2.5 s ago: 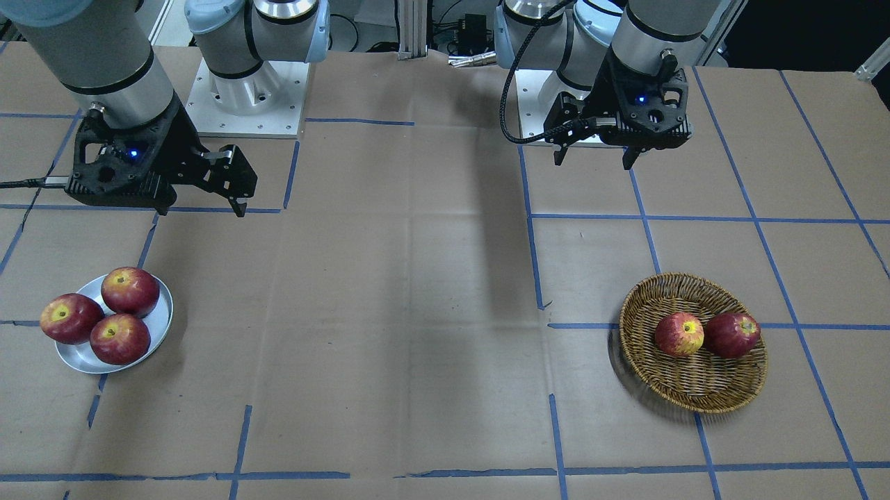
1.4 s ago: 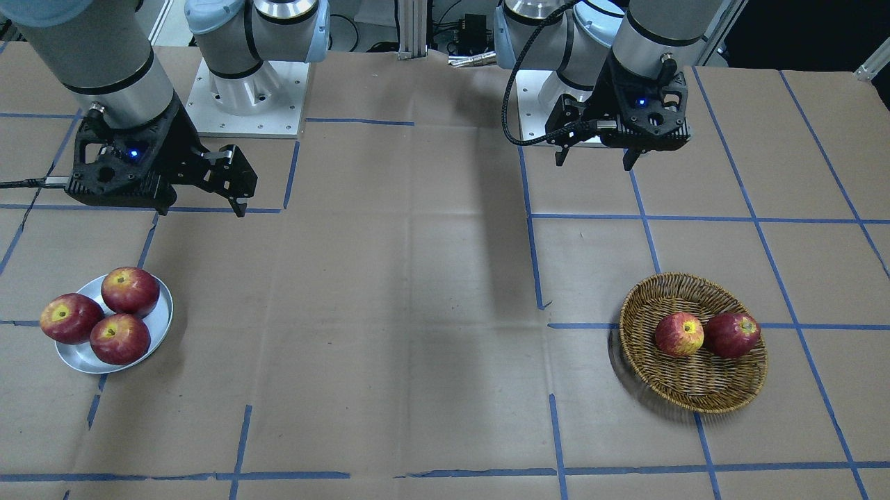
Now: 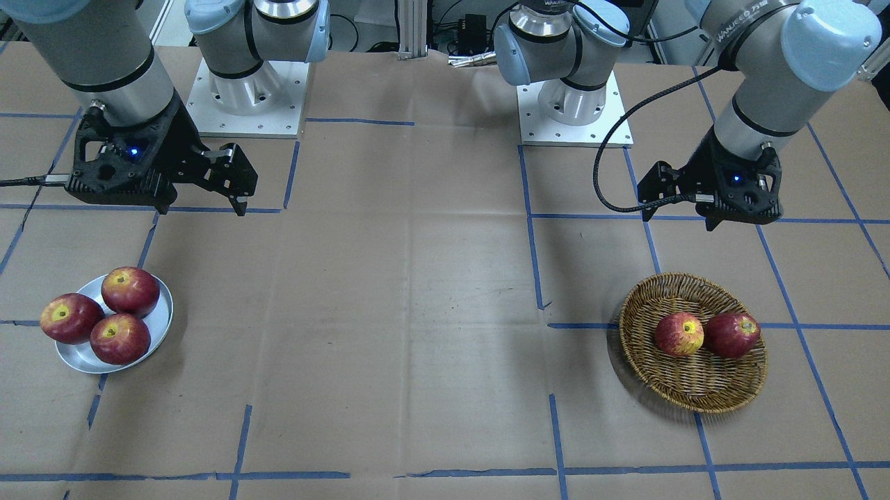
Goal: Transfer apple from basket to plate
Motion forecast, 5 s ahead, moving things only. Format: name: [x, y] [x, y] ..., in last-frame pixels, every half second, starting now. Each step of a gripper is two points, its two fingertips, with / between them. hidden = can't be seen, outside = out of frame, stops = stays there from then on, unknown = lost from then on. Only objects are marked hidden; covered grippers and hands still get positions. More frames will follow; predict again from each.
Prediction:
red-yellow apple: [679, 333] [679, 333] [679, 333] [679, 333] [679, 333] [679, 333] [668, 332] [642, 331] [554, 331] [470, 333] [436, 336]
robot's left gripper: [703, 227]/[646, 218] [722, 266]/[667, 258] [726, 319]/[674, 311] [714, 323]/[664, 314] [707, 327]/[658, 318] [704, 335]/[658, 327] [689, 337]/[660, 332] [658, 328]/[628, 325] [572, 328]/[540, 328] [482, 329]/[451, 330] [437, 337]/[407, 338]

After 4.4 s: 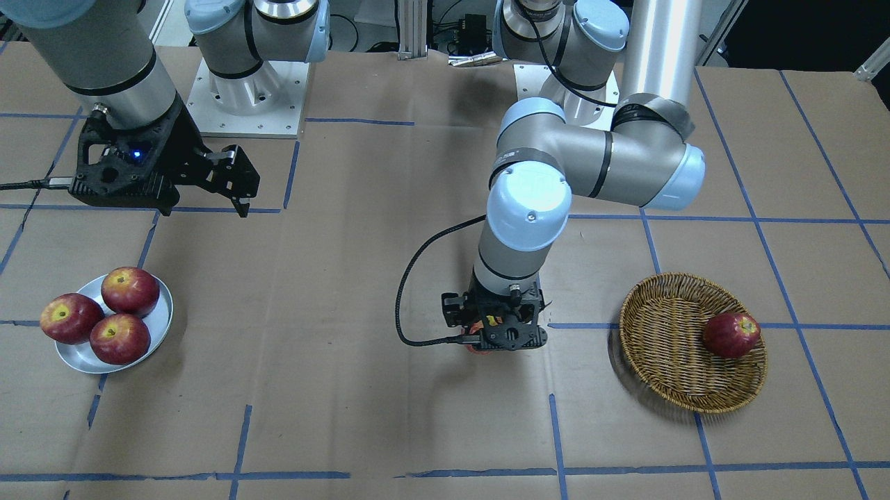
red-yellow apple: [485, 332] [440, 336] [424, 338] [416, 339] stops
robot's left gripper: [498, 328]/[467, 330] [442, 336]/[411, 337] [429, 337]/[399, 338] [427, 336]/[396, 337] [443, 328]/[388, 329] [506, 302]/[445, 302] [577, 251]/[512, 249] [623, 193]/[556, 191] [630, 171]/[562, 168] [637, 164]/[569, 162] [640, 162]/[573, 160]
robot's right gripper: [244, 212]/[174, 211] [244, 212]/[175, 211] [245, 213]/[175, 211] [245, 213]/[175, 211] [245, 213]/[175, 211] [246, 213]/[176, 211] [280, 222]/[212, 220] [357, 249]/[291, 246] [422, 288]/[361, 284] [445, 321]/[390, 317] [445, 340]/[393, 336]

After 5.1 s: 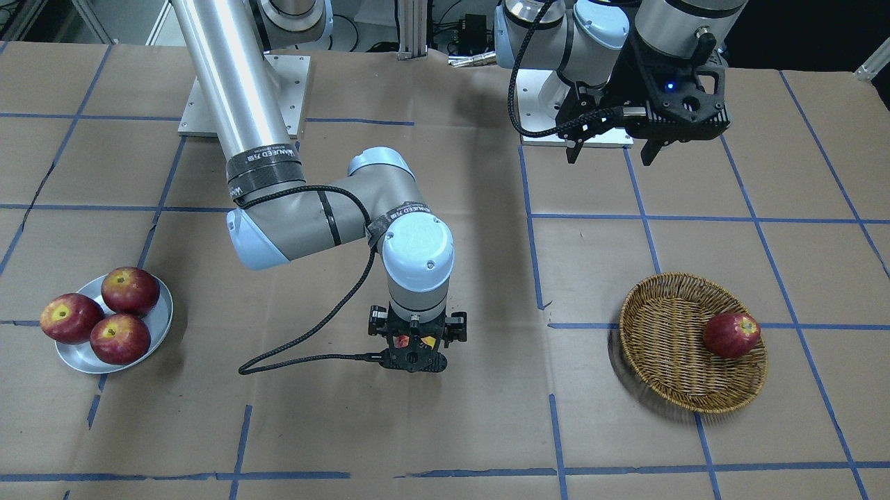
red-yellow apple: [416, 339] [416, 339] [401, 336] [351, 327] [229, 317] [106, 299] [84, 300] [77, 303] [87, 302] stops
robot's right gripper: [444, 341]/[393, 337] [438, 345]/[393, 342] [430, 346]/[399, 343] [378, 328]/[343, 325] [245, 317]/[208, 319] [134, 299]/[96, 306] [99, 298]/[62, 307] [101, 307]/[65, 315] [106, 301]/[48, 314] [114, 285]/[46, 299] [197, 231]/[125, 240]

